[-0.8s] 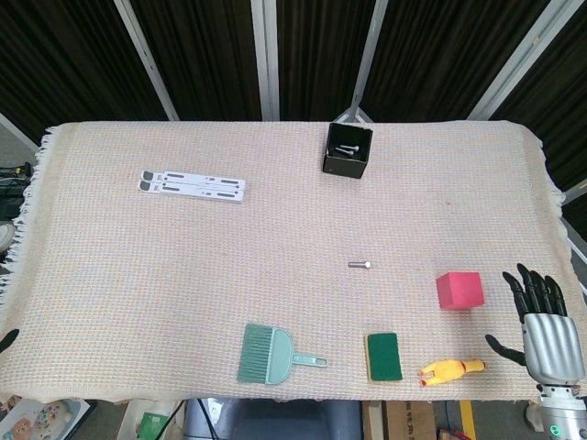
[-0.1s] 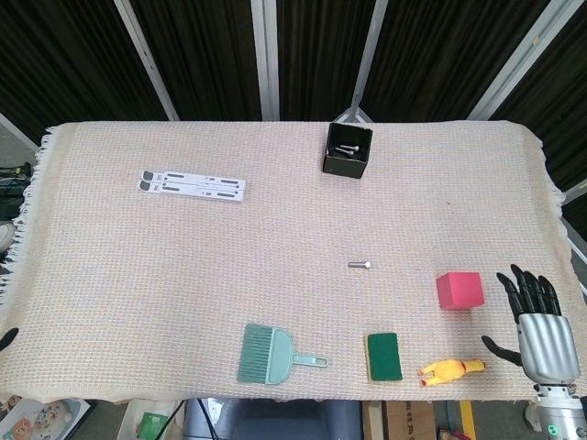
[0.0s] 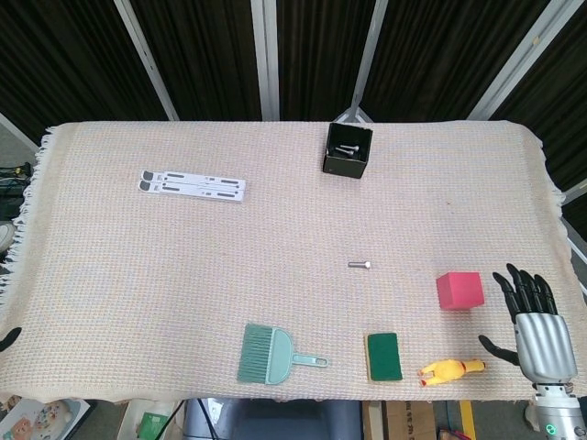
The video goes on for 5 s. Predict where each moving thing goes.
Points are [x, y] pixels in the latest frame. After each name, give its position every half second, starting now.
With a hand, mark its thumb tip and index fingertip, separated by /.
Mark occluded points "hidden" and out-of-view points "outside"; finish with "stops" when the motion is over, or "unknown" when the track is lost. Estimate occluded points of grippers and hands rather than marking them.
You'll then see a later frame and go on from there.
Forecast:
right robot hand: [480, 336]/[493, 273] [450, 325]/[457, 263] [391, 280]/[389, 238] [358, 263]/[358, 241] [355, 264]/[356, 247] [355, 268]/[355, 254] [354, 269]/[355, 257] [353, 269]/[354, 261] [352, 269]/[353, 262] stops

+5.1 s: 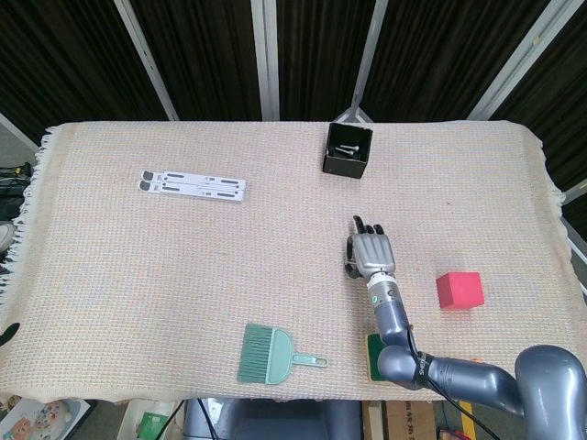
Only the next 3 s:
silver hex bolt: [356, 262] [358, 257] [362, 253] stops
right robot hand: [348, 266]/[349, 259] [350, 260]/[352, 254] [356, 256]/[359, 249] [359, 255]/[361, 248] [363, 254]/[365, 245] [364, 258]/[364, 235] [383, 256]/[384, 210]

